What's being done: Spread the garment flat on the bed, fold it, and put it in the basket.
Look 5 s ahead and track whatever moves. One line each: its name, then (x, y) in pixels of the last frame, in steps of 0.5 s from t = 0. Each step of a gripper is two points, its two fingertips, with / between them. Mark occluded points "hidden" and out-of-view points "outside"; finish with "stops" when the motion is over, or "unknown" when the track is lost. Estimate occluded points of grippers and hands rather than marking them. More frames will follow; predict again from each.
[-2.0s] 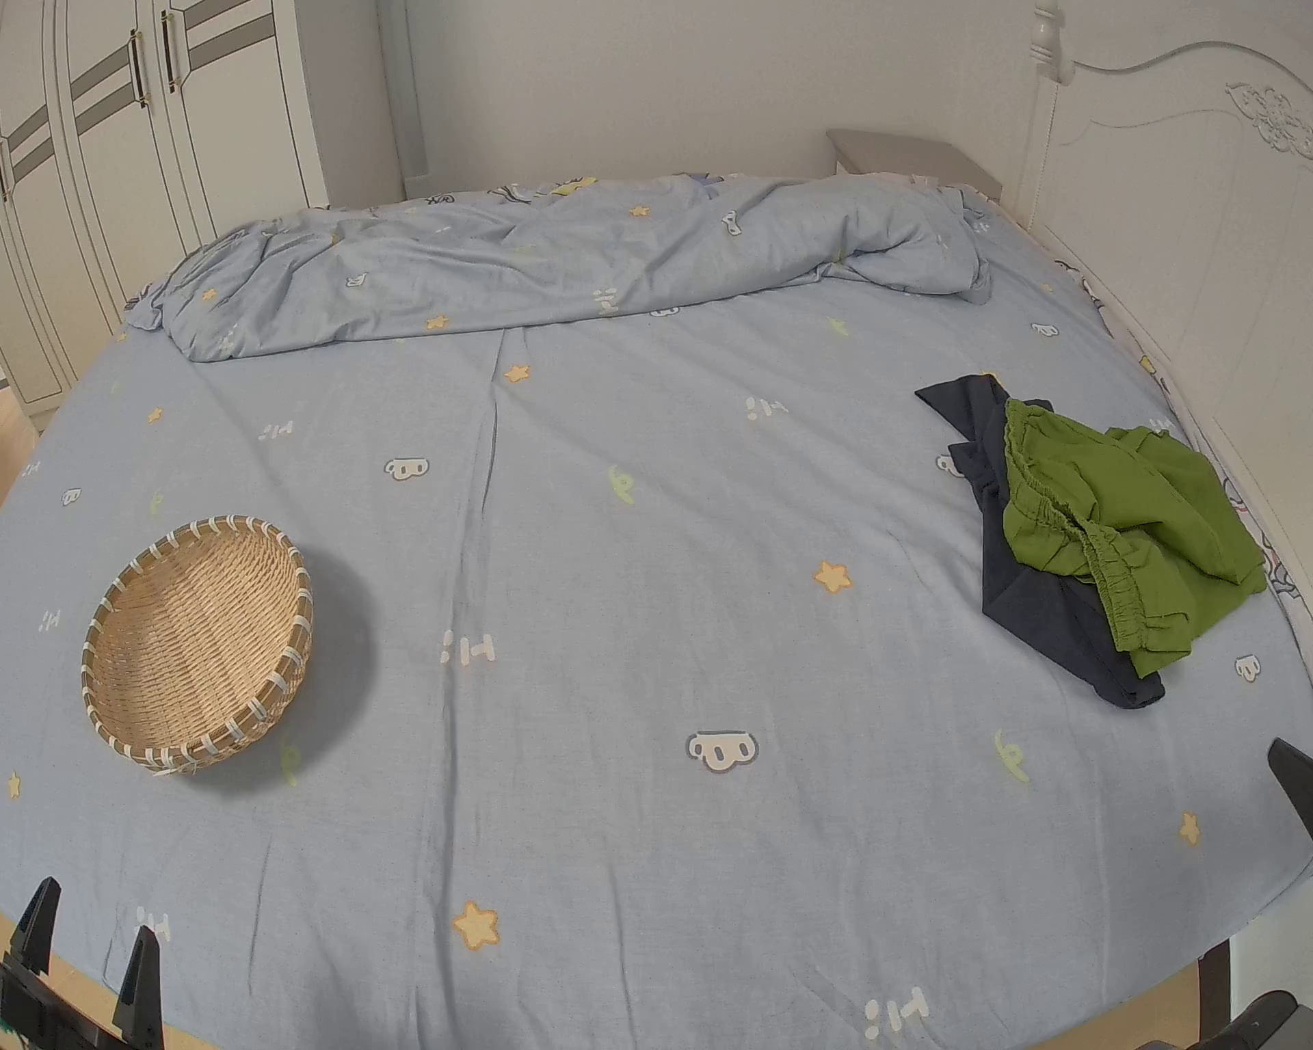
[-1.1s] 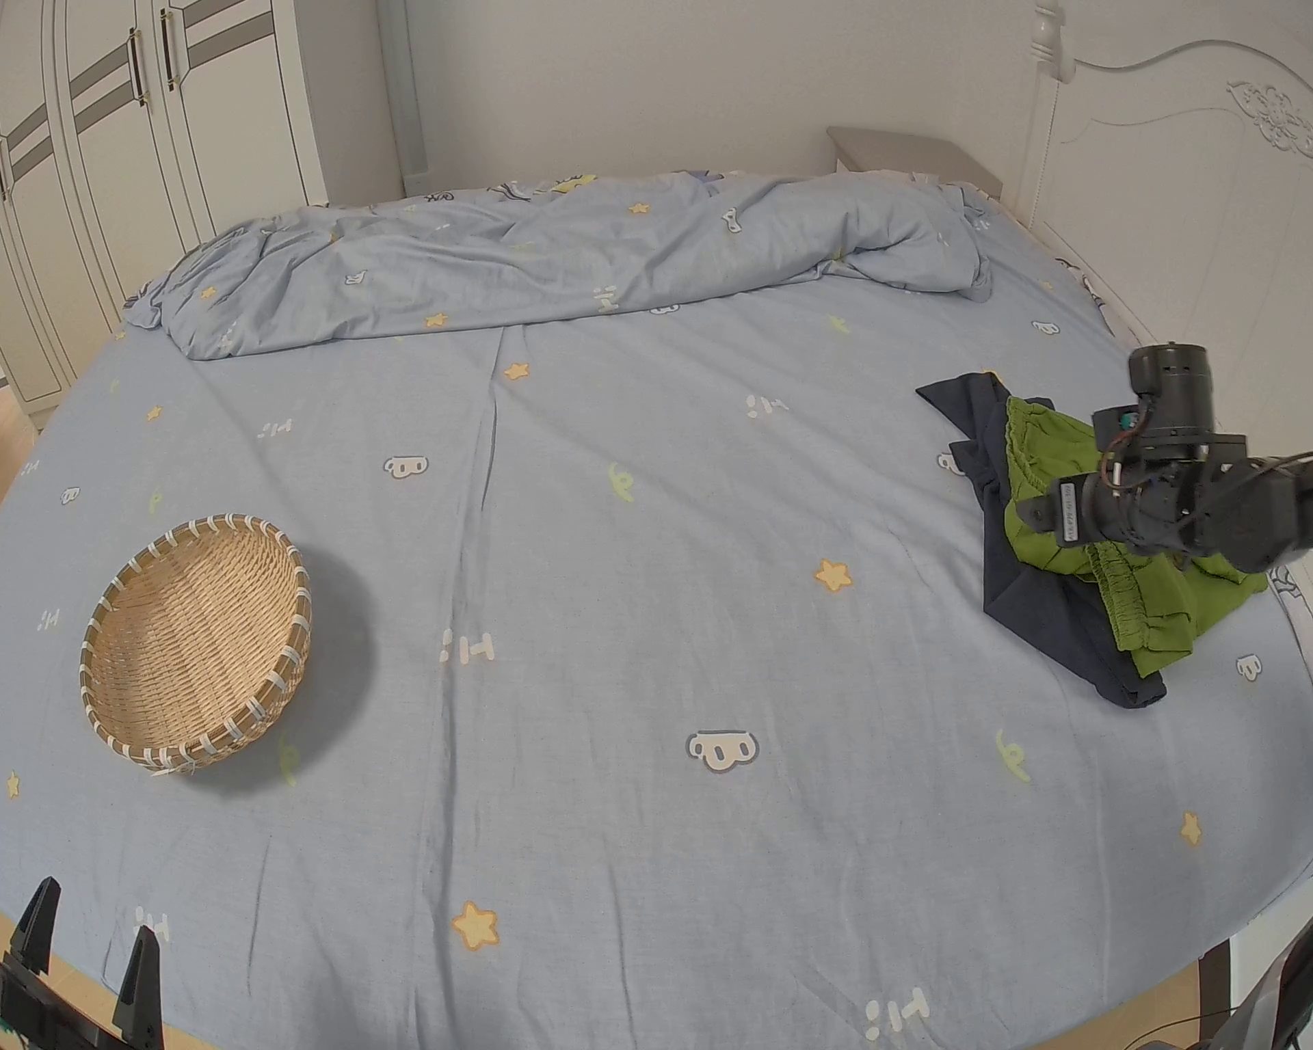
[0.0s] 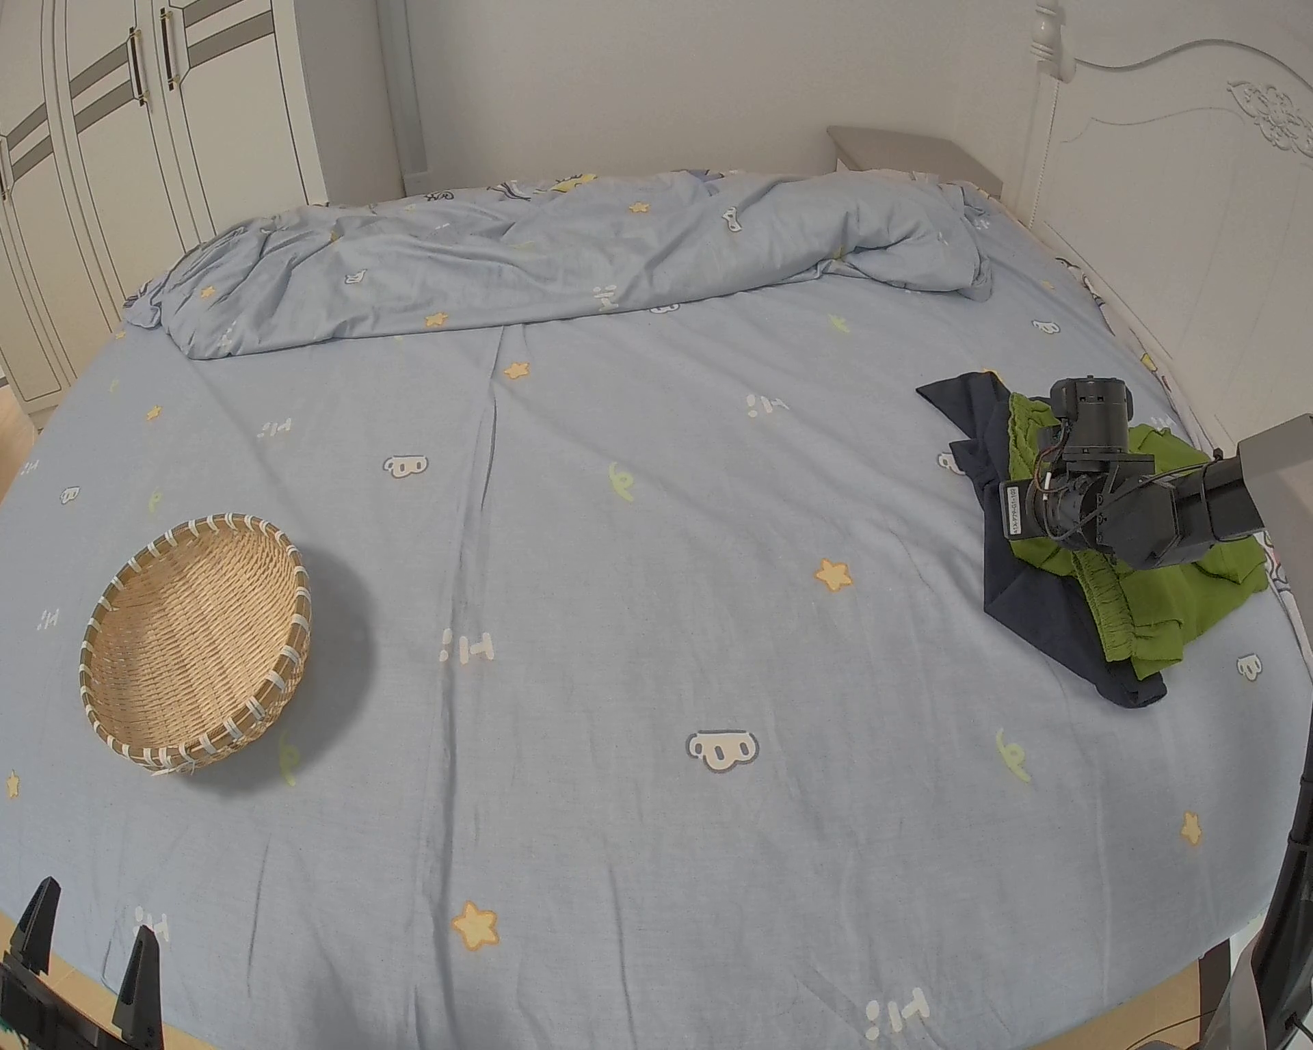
green drawstring shorts: (1128, 529) (1124, 539) (1090, 551) (1042, 545) (862, 611) (804, 664) (788, 679) (771, 693) (761, 701) stops
robot's left gripper: (55, 876)/(148, 926) (55, 876)/(148, 926) (55, 876)/(148, 926) (55, 876)/(148, 926) (55, 876)/(148, 926) (55, 876)/(148, 926) (55, 876)/(148, 926) (55, 876)/(148, 926) (56, 875)/(152, 930) (0, 826)/(81, 885) (90, 733)/(155, 812)
robot's right gripper: (1028, 497)/(1037, 496) (1018, 458)/(1027, 457) (994, 432)/(1006, 432) (926, 392)/(940, 393) (711, 416)/(730, 414) (618, 489)/(637, 485) (559, 558)/(580, 553) (523, 592)/(660, 552) (770, 532)/(884, 531) (909, 539)/(1004, 550) (939, 556)/(1026, 573)

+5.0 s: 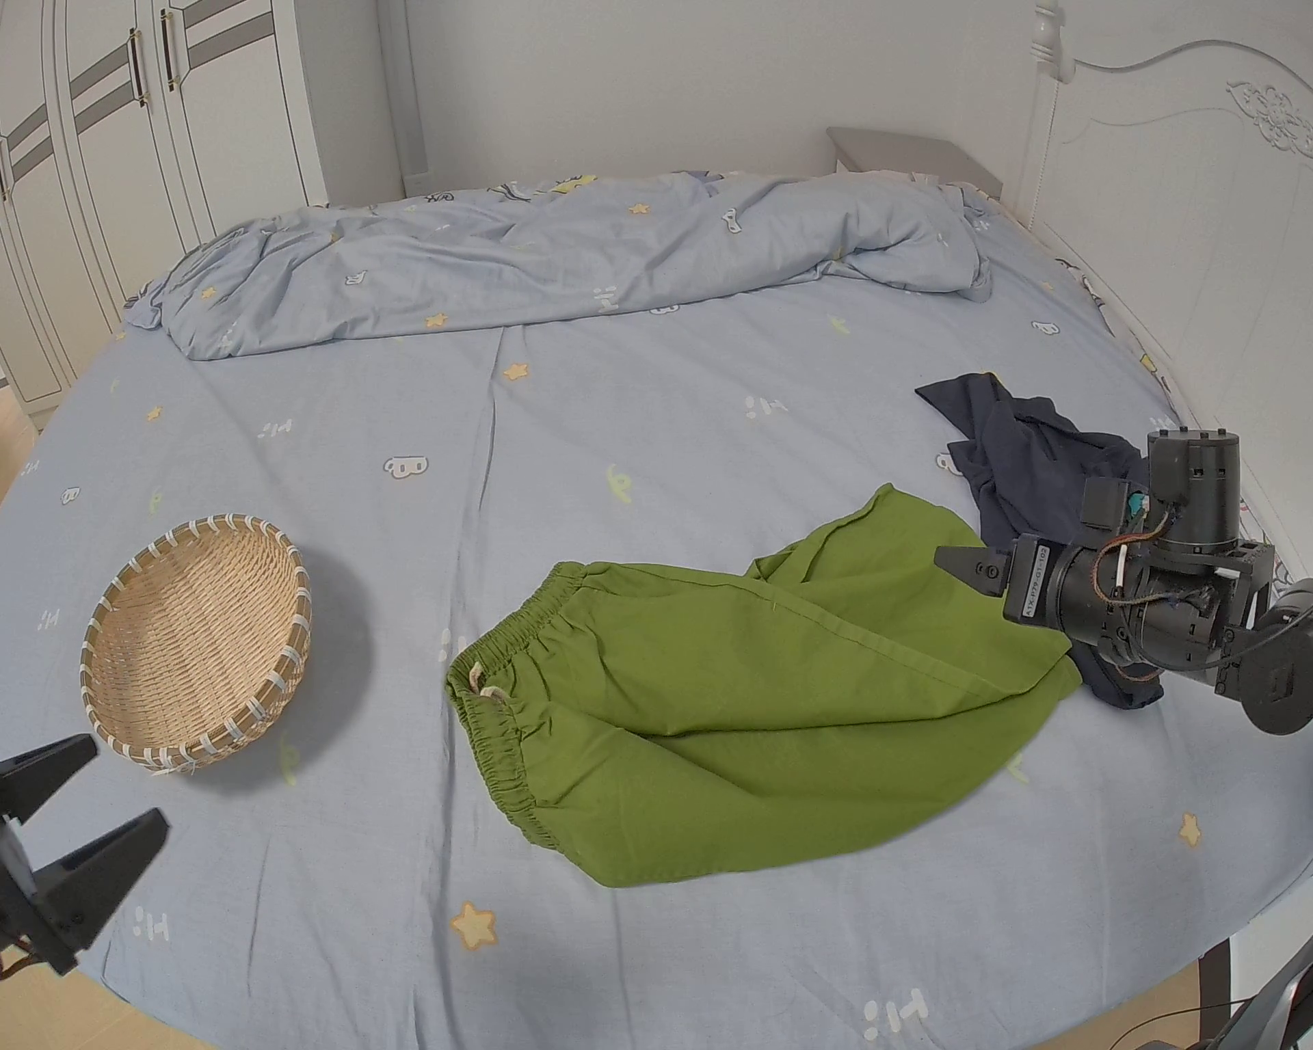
green drawstring shorts: (761, 701) (761, 701) (761, 701) (761, 701) (761, 701) (759, 702) (737, 717) (691, 750) (678, 753) stops
robot's left gripper: (90, 733)/(155, 812) (368, 761)/(448, 842) (514, 844)/(584, 921) (523, 798)/(593, 866) (531, 774)/(602, 841) (555, 809)/(563, 817) (507, 824)/(516, 828) (376, 883)/(385, 886) (353, 872)/(361, 874) stops
robot's right gripper: (939, 556)/(1026, 573) (962, 579)/(1046, 597) (977, 585)/(1059, 605) (978, 587)/(1060, 607) (980, 589)/(1062, 609) (980, 592)/(1062, 611) (978, 600)/(1060, 618) (973, 705)/(1053, 716) (968, 743)/(1028, 759) (966, 785)/(1015, 796) (944, 787)/(989, 792)

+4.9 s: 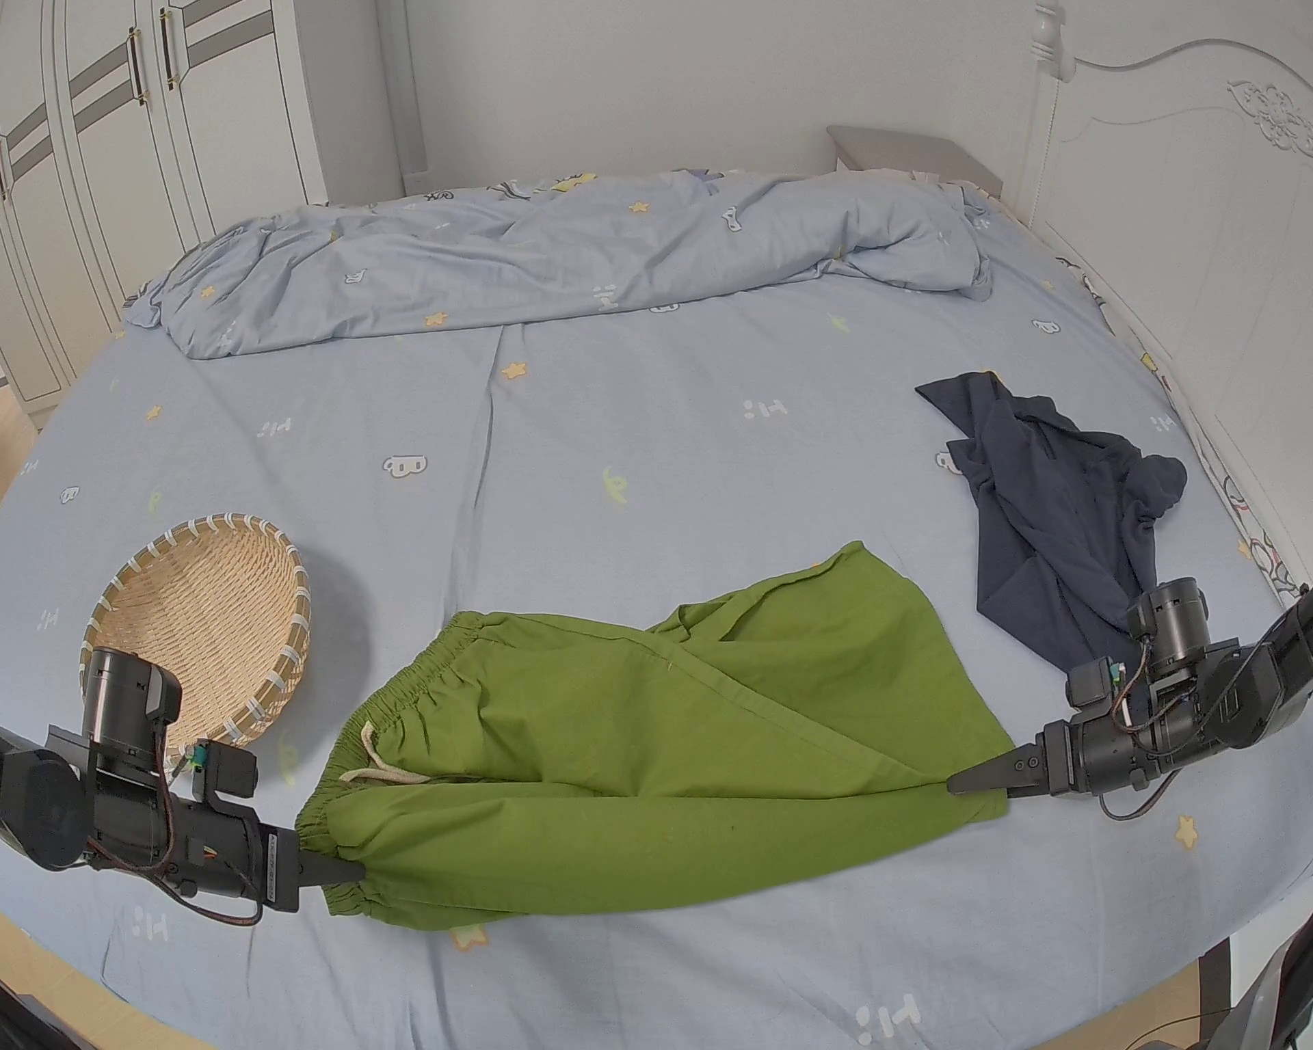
green drawstring shorts: (673, 751) (673, 751) (673, 752) (689, 810) (693, 860) (685, 872) stops
robot's left gripper: (351, 864)/(359, 866) (350, 862)/(358, 864) (343, 858)/(351, 860) (325, 916)/(333, 918) (329, 979)/(338, 982) (330, 978)/(355, 986) (269, 919)/(340, 931) (251, 723)/(326, 710) (360, 642)/(441, 628) (447, 683)/(529, 677) (461, 699)/(540, 693)
robot's right gripper: (951, 786)/(996, 792) (944, 796)/(971, 798) (967, 797)/(970, 798) (1030, 837)/(1035, 836) (1036, 917)/(1041, 915) (1008, 951)/(1038, 936) (1005, 908)/(1067, 880) (1031, 721)/(1091, 708) (1018, 681)/(1079, 675) (1005, 703)/(1066, 696) (1005, 708)/(1066, 702)

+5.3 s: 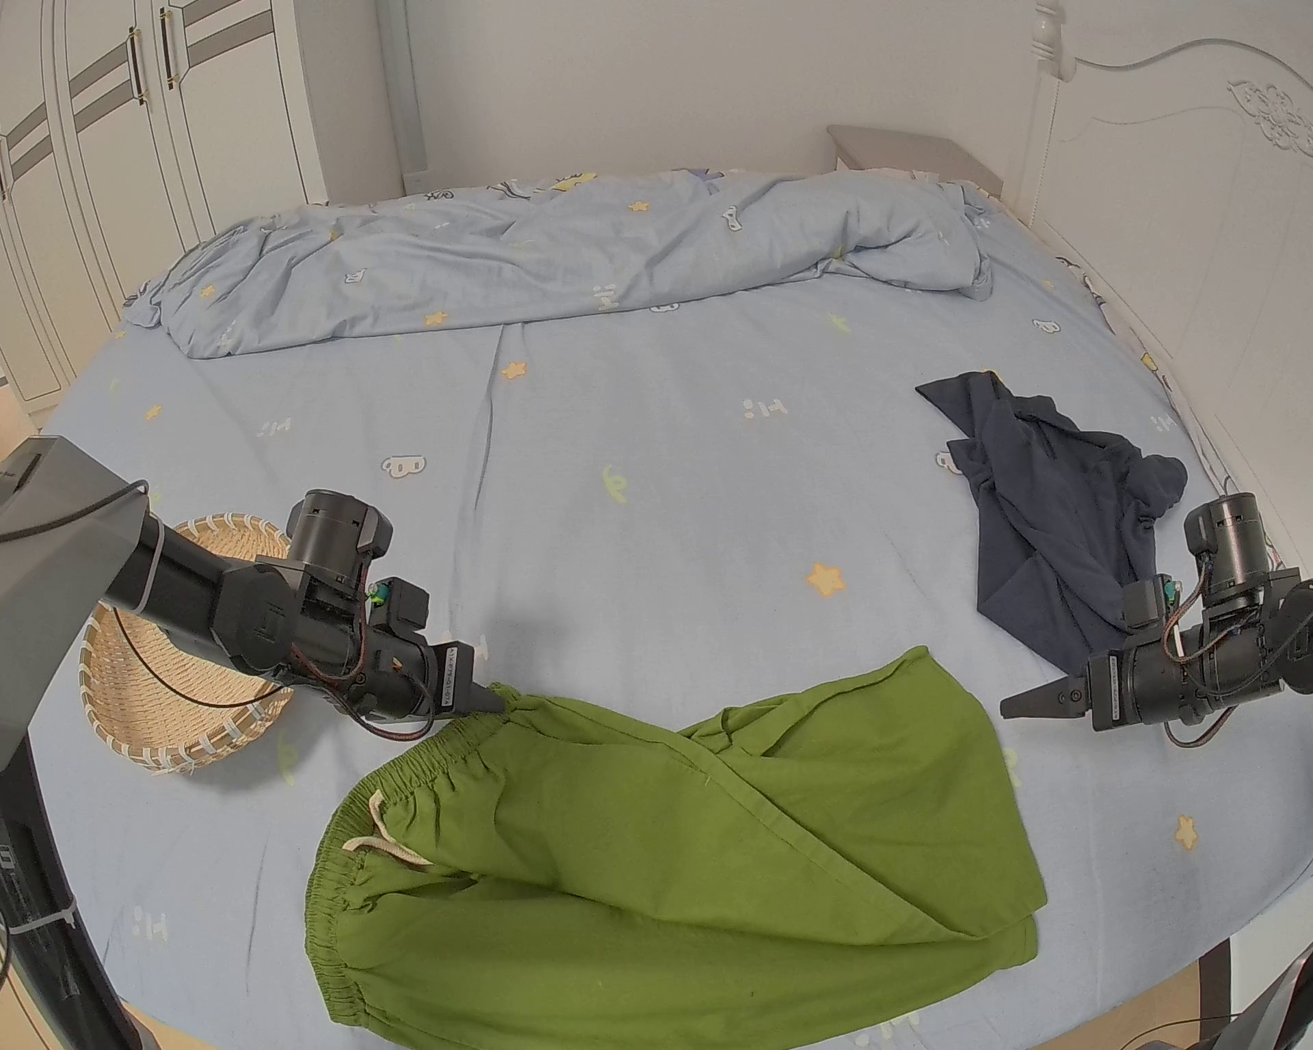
green drawstring shorts: (681, 874) (666, 854) (646, 826) (646, 829) (646, 829) (647, 827) (652, 810) (669, 761) (685, 744) (678, 745) (667, 748)
robot's left gripper: (493, 703)/(502, 702) (447, 649)/(455, 647) (366, 597)/(374, 594) (376, 606)/(383, 603) (376, 609)/(383, 606) (378, 611)/(385, 608) (370, 600)/(377, 597) (359, 581)/(366, 578) (355, 578)/(363, 575) (346, 576)/(354, 573) (331, 553)/(338, 550)
robot's right gripper: (1005, 709)/(1066, 702) (1006, 707)/(1068, 701) (1006, 713)/(1067, 707) (979, 705)/(1036, 701) (952, 717)/(1003, 713) (976, 720)/(980, 719) (1002, 658)/(1006, 657) (1065, 523)/(1069, 522) (1140, 479)/(1143, 478) (1010, 503)/(1014, 502) (952, 455)/(956, 456)

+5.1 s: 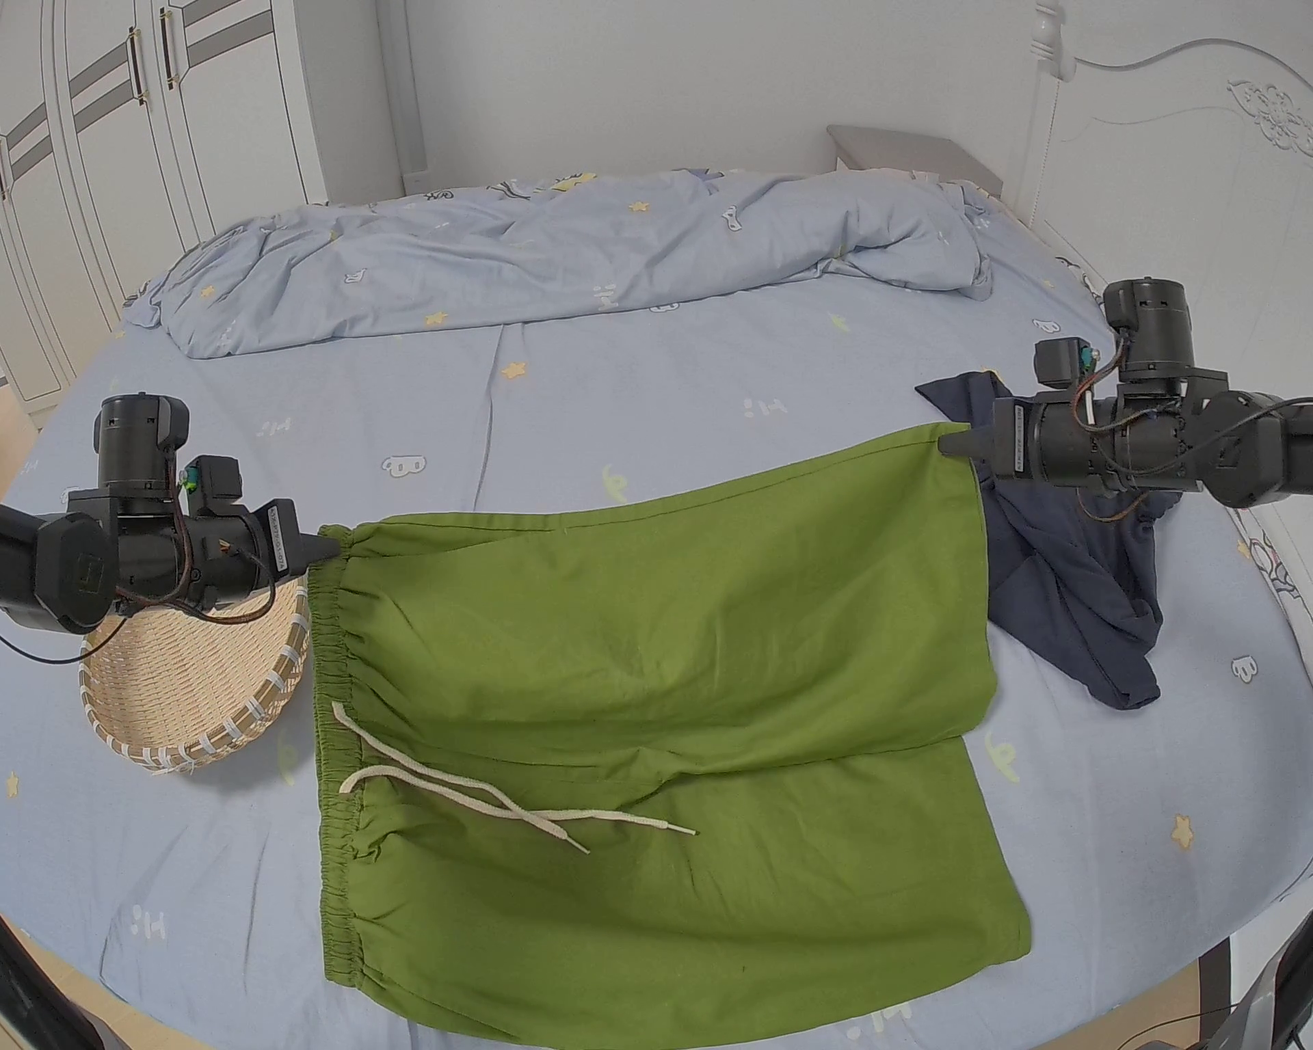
round wicker basket: (197, 644) (197, 644) (197, 644) (191, 651) (184, 660) (172, 677) (172, 679) (146, 683) stops
robot's left gripper: (329, 547)/(335, 544) (331, 541)/(337, 539) (322, 552)/(329, 550) (322, 557)/(328, 555) (309, 561)/(379, 543) (297, 558)/(376, 538) (308, 622)/(393, 609) (270, 654)/(353, 644) (303, 710)/(380, 694) (299, 882)/(352, 863) (323, 917)/(377, 901)
robot's right gripper: (941, 445)/(946, 445) (906, 408)/(911, 408) (874, 426)/(880, 426) (865, 435)/(870, 435) (818, 450)/(897, 444) (831, 460)/(910, 457) (880, 494)/(959, 501) (953, 581)/(1029, 599) (967, 595)/(1041, 616) (982, 690)/(1053, 706) (979, 715)/(1050, 727)

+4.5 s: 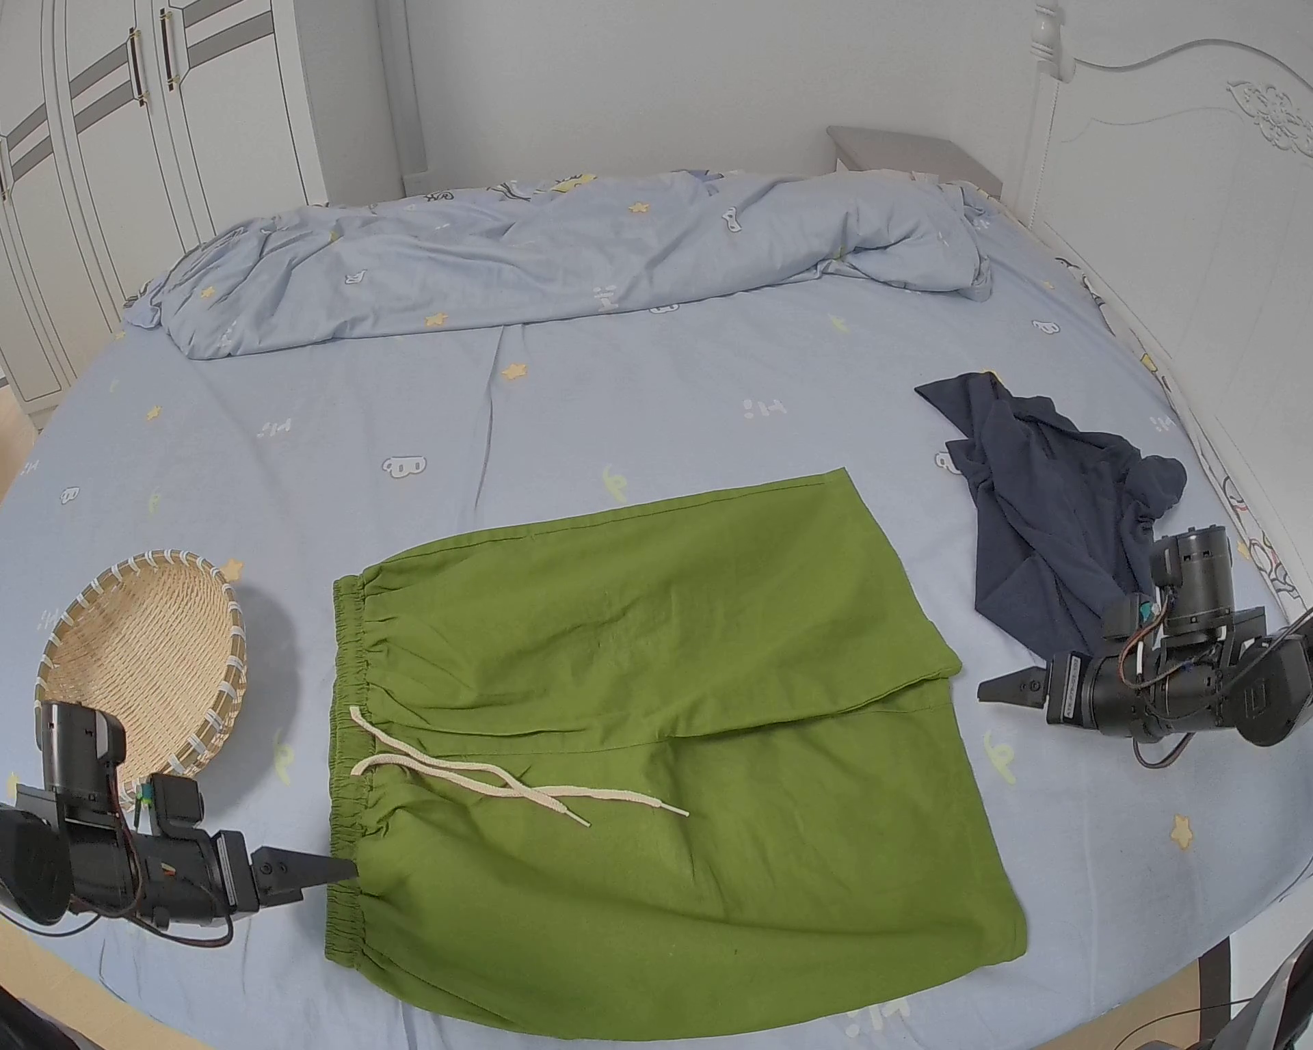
robot's left gripper: (299, 882)/(352, 863) (323, 917)/(377, 901) (350, 937)/(405, 922) (363, 935)/(415, 920) (343, 942)/(394, 927) (364, 940)/(368, 939) (314, 906)/(318, 906) (312, 915)/(316, 915) stops
robot's right gripper: (982, 690)/(1053, 706) (979, 715)/(1050, 727) (979, 715)/(1051, 726) (980, 719)/(1051, 730) (980, 720)/(1051, 731) (980, 720)/(1051, 731) (979, 776)/(1049, 784) (961, 926)/(1024, 914) (946, 977)/(1004, 961) (927, 986)/(983, 970) (968, 979)/(978, 976)

